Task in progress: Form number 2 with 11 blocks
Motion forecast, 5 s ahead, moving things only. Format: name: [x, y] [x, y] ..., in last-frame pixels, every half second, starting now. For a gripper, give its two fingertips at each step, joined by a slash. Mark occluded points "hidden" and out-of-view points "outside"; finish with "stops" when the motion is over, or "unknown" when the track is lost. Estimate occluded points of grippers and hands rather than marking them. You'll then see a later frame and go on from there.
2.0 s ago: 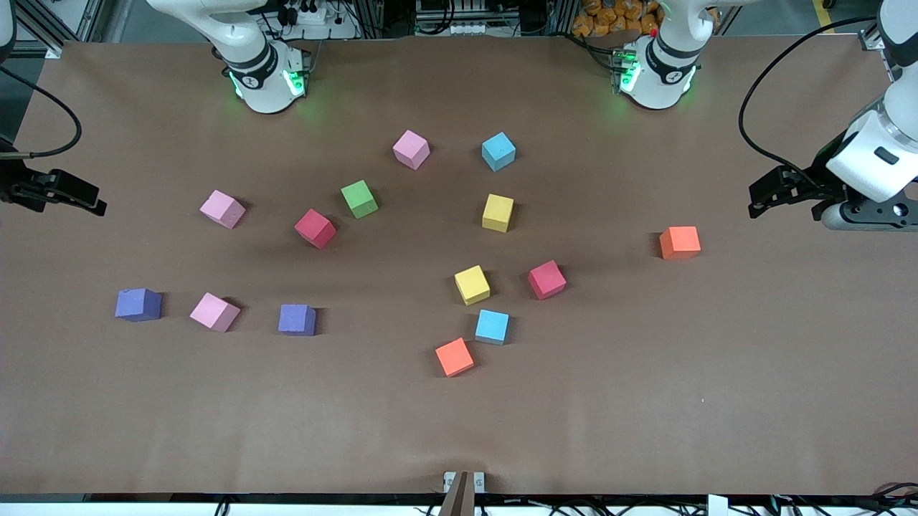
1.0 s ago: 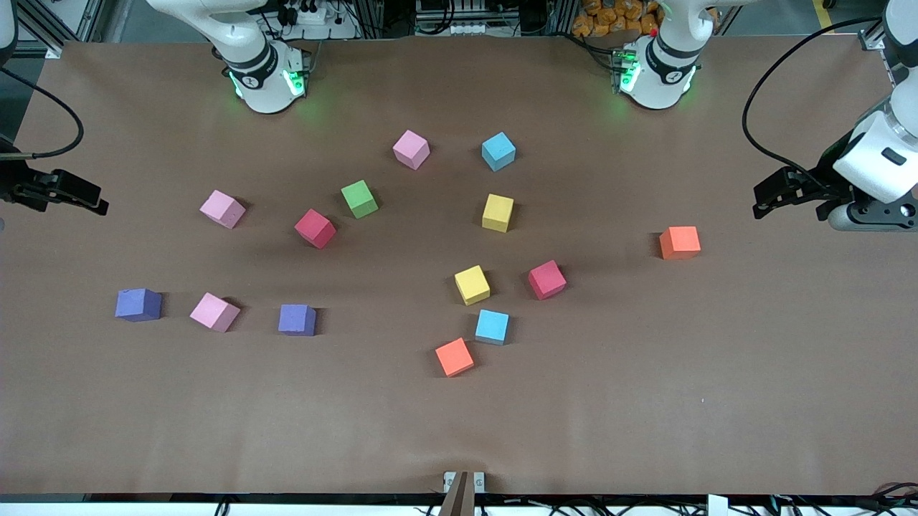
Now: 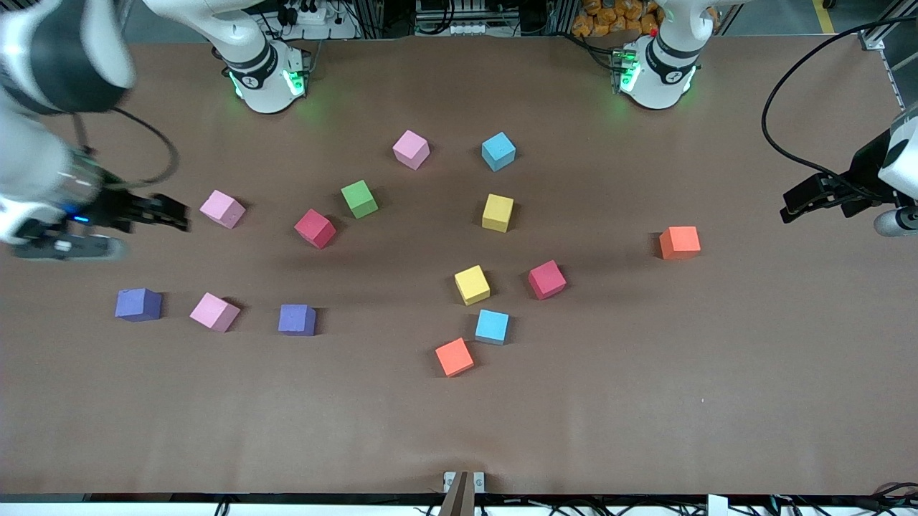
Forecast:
robot's left gripper: [785, 219]/[841, 212] [745, 229]/[799, 225] [686, 256]/[734, 251] [654, 273]/[696, 261] [609, 274]/[649, 258] [543, 277]/[580, 262] [527, 281]/[560, 261] [532, 289]/[564, 270] [530, 293]/[561, 273] [532, 291]/[562, 273] [538, 286]/[559, 274]
robot's right gripper: [132, 227]/[184, 226] [277, 222]/[315, 231] [338, 179]/[372, 193] [373, 172]/[409, 162] [391, 170]/[417, 145] [398, 164]/[422, 138] [400, 161]/[422, 136] [401, 159]/[422, 134] [404, 160]/[424, 135] [413, 165]/[428, 142] [411, 165]/[426, 142]

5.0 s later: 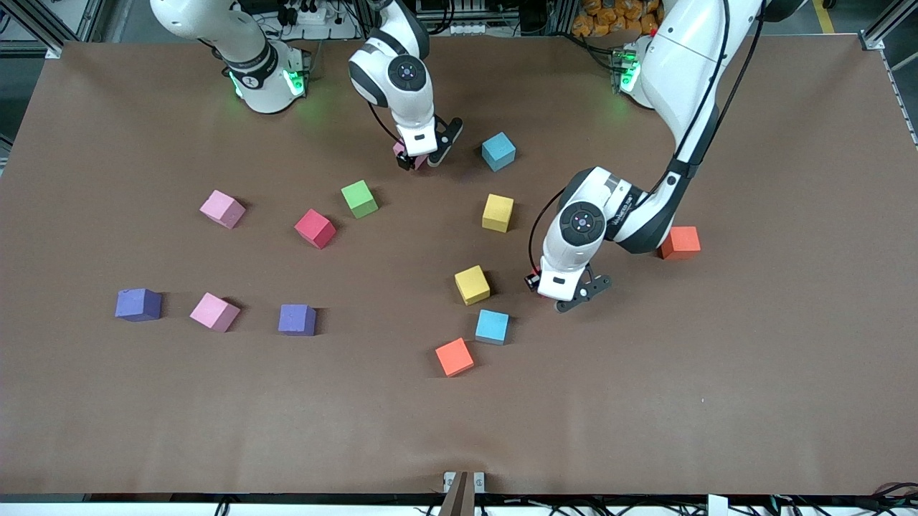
red cube: [546, 280] [554, 282] [558, 284] [559, 282] [559, 282] [556, 283] [532, 243] [501, 213] [485, 188] [477, 168] [465, 157]
robot's left gripper: [538, 286]/[559, 274] [550, 294]/[567, 278] [553, 294]/[569, 276] [555, 294]/[569, 275] [555, 295]/[567, 275] [556, 296]/[564, 273] [532, 253]/[540, 230] [503, 221]/[508, 198] [487, 197]/[493, 174] [477, 182]/[480, 160] [462, 168]/[464, 146]
robot's right gripper: [411, 165]/[427, 142] [408, 163]/[423, 141] [408, 159]/[420, 141] [411, 162]/[417, 143] [413, 162]/[417, 142] [414, 161]/[418, 141] [414, 163]/[419, 137] [414, 164]/[420, 135] [406, 157]/[413, 127] [372, 154]/[383, 121] [318, 165]/[341, 132]

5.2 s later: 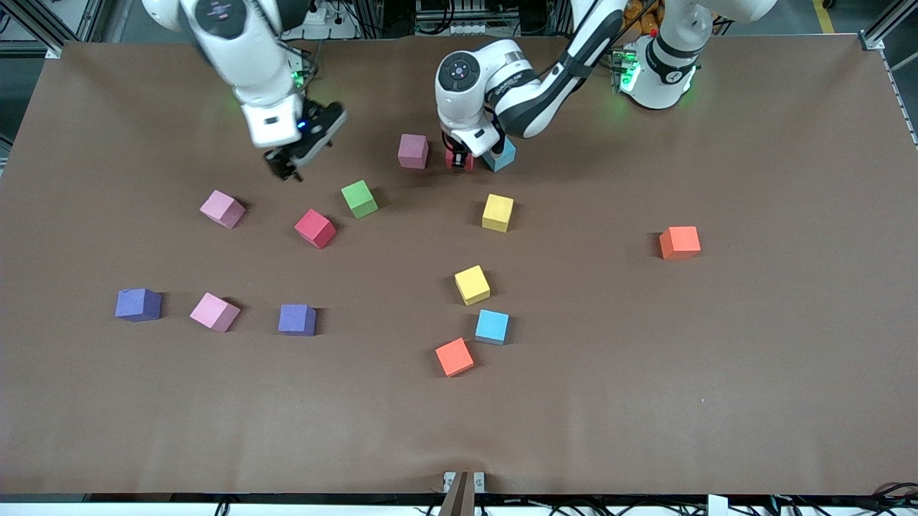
red cube: [460, 153] [449, 151] [446, 156] [441, 151] [440, 152] stops
robot's left gripper: [459, 164]/[461, 143] [449, 158]/[450, 137] [445, 168]/[446, 148] [441, 162]/[442, 142] [439, 163]/[442, 143] [437, 165]/[440, 145] [437, 166]/[440, 146] [434, 170]/[439, 139] [433, 168]/[441, 137] [441, 175]/[452, 144] [460, 163]/[478, 133]
robot's right gripper: [297, 180]/[325, 149] [244, 213]/[284, 185] [230, 219]/[279, 206] [226, 220]/[275, 208] [225, 220]/[275, 208] [225, 220]/[275, 208] [226, 220]/[275, 208] [227, 220]/[276, 208] [225, 218]/[275, 206] [236, 194]/[284, 179] [246, 161]/[291, 141]

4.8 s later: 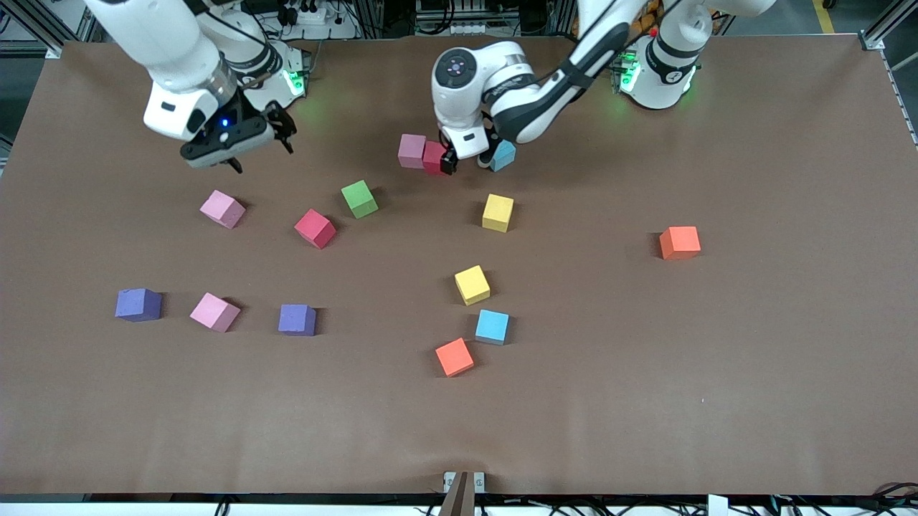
robot's left gripper: [451, 169]/[466, 138] [472, 160]/[492, 131] [483, 164]/[503, 137] [487, 167]/[509, 142] [489, 165]/[511, 141] [490, 165]/[514, 143] [493, 170]/[519, 147] [491, 169]/[517, 147] [484, 164]/[511, 144] stops
robot's right gripper: [243, 169]/[289, 151] [255, 161]/[298, 137] [257, 163]/[299, 138] [258, 165]/[300, 141] [260, 168]/[301, 143] stops

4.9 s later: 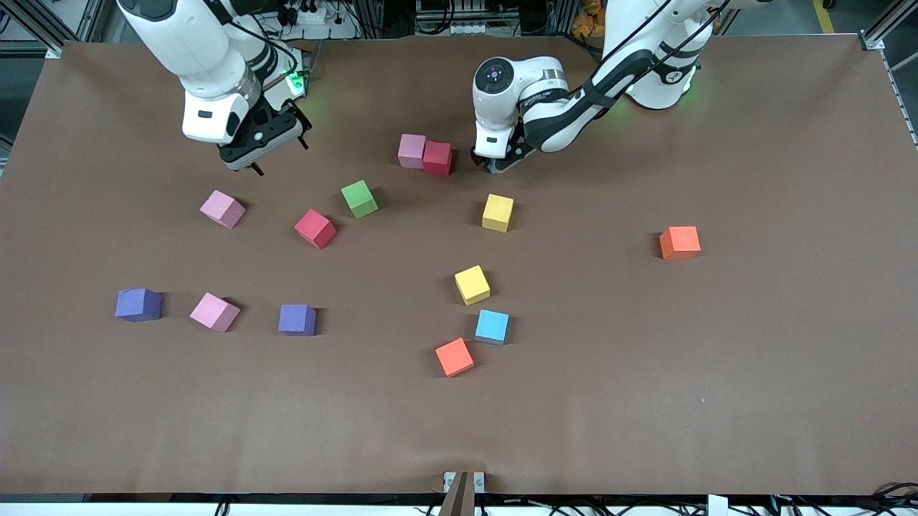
light blue cube: [492, 155] [490, 156] [483, 161] [473, 167] [465, 169] [464, 166] [463, 162] stops
robot's left gripper: [485, 163]/[511, 145] [489, 163]/[506, 150] [484, 175]/[495, 158] [470, 170]/[477, 151] [464, 182]/[467, 162] [464, 177]/[467, 156] [463, 173]/[466, 152] [463, 172]/[466, 151] [462, 171]/[465, 151] stops
robot's right gripper: [263, 171]/[304, 147] [263, 172]/[304, 148] [263, 172]/[304, 148] [264, 174]/[305, 150] [259, 199]/[300, 177] [283, 204]/[321, 185] [294, 202]/[330, 185] [301, 204]/[339, 192] [321, 211]/[357, 196] [324, 210]/[359, 195] [333, 205]/[366, 190]

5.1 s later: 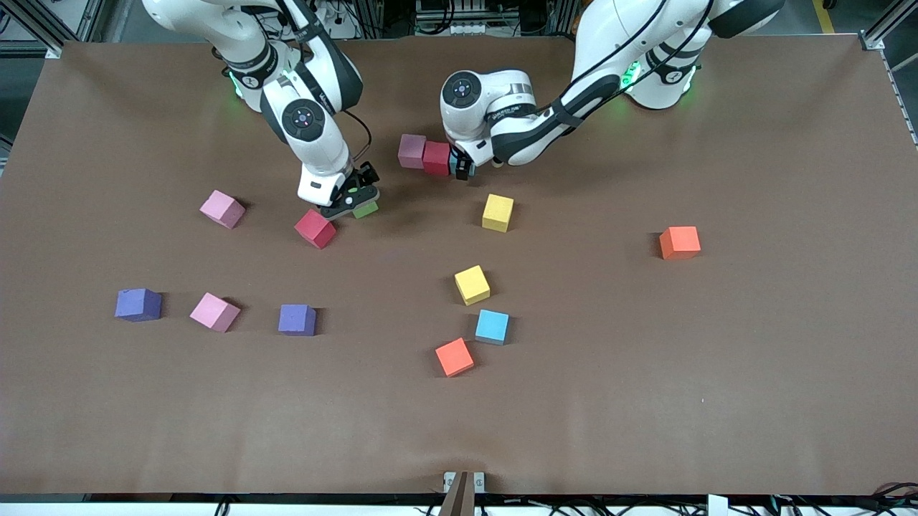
green cube: [359, 198] [359, 198] [359, 198] [359, 198] [359, 198] [354, 201] [335, 205] [307, 204] [297, 205] stops
yellow cube: [498, 212] [498, 212] [498, 212] [498, 212] [498, 212] [498, 212] [498, 211] [498, 208] [495, 209] [483, 209] [470, 194]
robot's left gripper: [464, 173]/[468, 143] [467, 176]/[471, 143] [469, 176]/[474, 143] [480, 200]/[481, 166] [492, 215]/[495, 180] [499, 225]/[505, 192] [496, 222]/[503, 189] [496, 220]/[504, 188] [496, 219]/[502, 197] [478, 219]/[490, 200] [463, 200]/[481, 187]
robot's right gripper: [334, 204]/[368, 189] [336, 203]/[369, 188] [340, 204]/[373, 189] [344, 206]/[375, 191] [349, 206]/[372, 194] [344, 209]/[364, 200] [322, 209]/[344, 201] [290, 206]/[314, 199] [282, 201]/[308, 201] stops

